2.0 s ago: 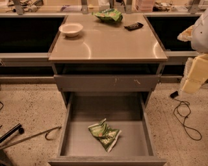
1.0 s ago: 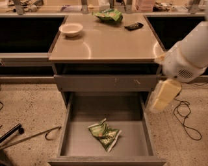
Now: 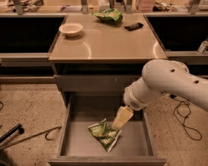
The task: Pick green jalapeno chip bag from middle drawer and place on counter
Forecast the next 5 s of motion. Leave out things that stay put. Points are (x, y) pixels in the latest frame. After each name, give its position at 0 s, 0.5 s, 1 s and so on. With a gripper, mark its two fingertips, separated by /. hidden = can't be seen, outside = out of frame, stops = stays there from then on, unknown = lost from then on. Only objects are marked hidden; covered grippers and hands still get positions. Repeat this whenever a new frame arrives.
robot gripper: (115, 129)/(113, 125) (111, 130)/(109, 126) (102, 132)/(101, 128) (101, 134)/(99, 130) (101, 136)/(99, 131) (99, 137)/(98, 132) (100, 140)/(98, 134) (100, 140)/(98, 134) (98, 141)/(97, 135) (99, 138)/(98, 133) (99, 136)/(99, 132)

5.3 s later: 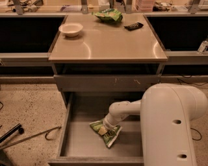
green jalapeno chip bag: (106, 132) (103, 123) (101, 115) (96, 101) (94, 95) (90, 72) (88, 58) (87, 49) (93, 43) (108, 33) (119, 28)
robot gripper: (100, 134)/(99, 131) (98, 126)/(97, 123) (97, 118)/(96, 115) (92, 105)/(91, 102) (90, 99)/(89, 96) (87, 77)/(86, 73) (85, 63)/(84, 59) (85, 55)/(84, 51) (91, 48)/(90, 44) (104, 37)/(103, 34) (114, 32)/(113, 29)

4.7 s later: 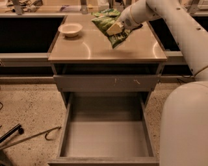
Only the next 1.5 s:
green jalapeno chip bag: (112, 30) (119, 31) (120, 40) (120, 40)
robot gripper: (108, 33)/(107, 30) (114, 34)/(113, 31) (115, 42)/(114, 38) (115, 42)/(114, 37)

